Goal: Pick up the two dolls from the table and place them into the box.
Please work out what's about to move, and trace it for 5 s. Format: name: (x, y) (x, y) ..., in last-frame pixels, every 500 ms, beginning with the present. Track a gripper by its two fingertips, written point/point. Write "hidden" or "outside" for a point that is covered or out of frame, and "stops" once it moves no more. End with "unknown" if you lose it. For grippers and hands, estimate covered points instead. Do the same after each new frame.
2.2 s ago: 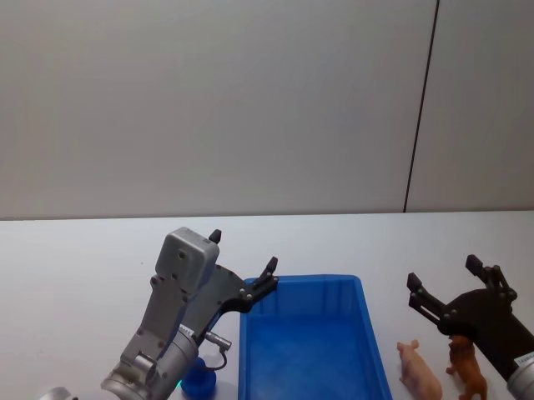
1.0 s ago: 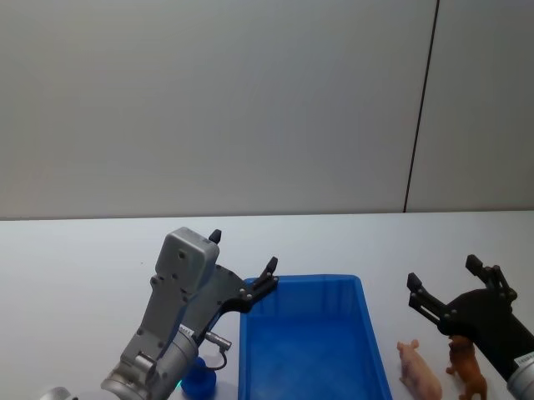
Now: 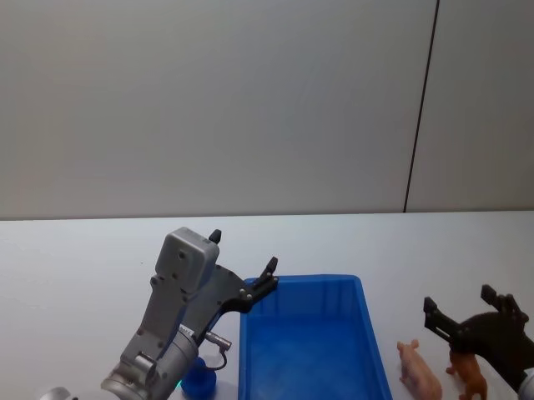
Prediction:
brown toy lion: (466, 367) (466, 367) (466, 367) (466, 366) (464, 359) (456, 336) (426, 298) (351, 328) (291, 352) stops
robot's right gripper: (428, 305)/(482, 292) (440, 336)/(495, 324) (448, 364)/(502, 352) (452, 380)/(497, 371) (456, 383)/(477, 378) (458, 356)/(475, 352) (422, 319)/(439, 313) (359, 315)/(375, 306) (309, 335)/(344, 311) (333, 339)/(381, 312) (389, 342)/(441, 321)

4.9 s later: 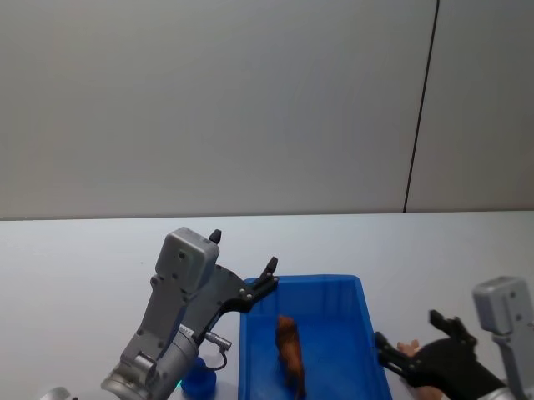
pink toy pig: (419, 373) (419, 373) (419, 373) (419, 373) (419, 365) (406, 338) (371, 314) (335, 335) (321, 372) stops
robot's right gripper: (378, 340)/(429, 318) (411, 362)/(465, 344) (406, 388)/(456, 370) (404, 398)/(441, 385) (416, 392)/(434, 384) (407, 363)/(426, 355) (365, 337)/(383, 327) (329, 337)/(356, 322) (326, 341)/(373, 317) (378, 335)/(429, 317) (420, 336)/(474, 322)

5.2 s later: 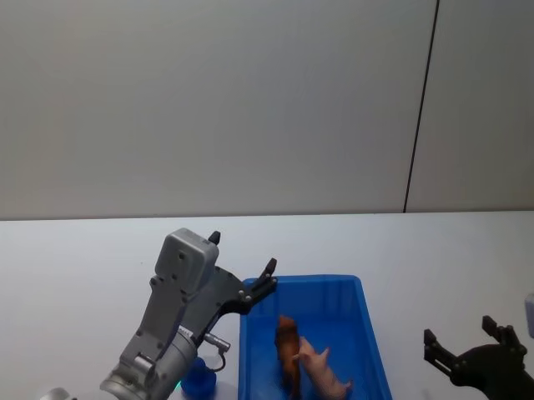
blue toy duck: (199, 379) (199, 379) (199, 379) (199, 379) (199, 379) (199, 379) (201, 378) (204, 347) (230, 316) (259, 306) (291, 309)
robot's left gripper: (216, 234)/(269, 261) (187, 257)/(241, 280) (153, 302)/(206, 319) (149, 335)/(200, 350) (161, 350)/(211, 365) (178, 358)/(211, 369) (191, 361)/(206, 366) (196, 331)/(206, 336) (218, 298)/(225, 301) (264, 279)/(268, 282) (285, 263)/(301, 275)
robot's right gripper: (428, 337)/(483, 323) (436, 337)/(491, 324) stops

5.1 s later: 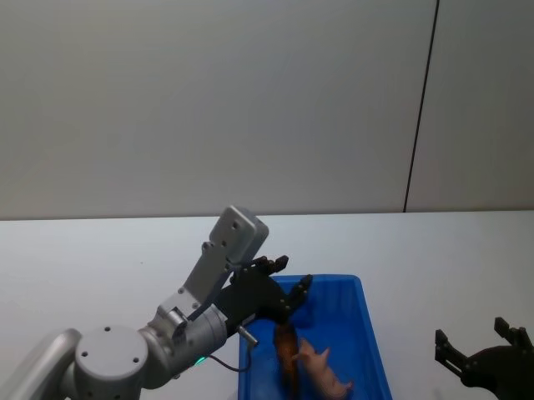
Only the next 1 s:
pink toy pig: (321, 373) (332, 396) (332, 396)
blue toy duck: (298, 310) (339, 349) (326, 348)
robot's left gripper: (286, 260)/(305, 275) (283, 249)/(322, 282) (283, 247)/(325, 284)

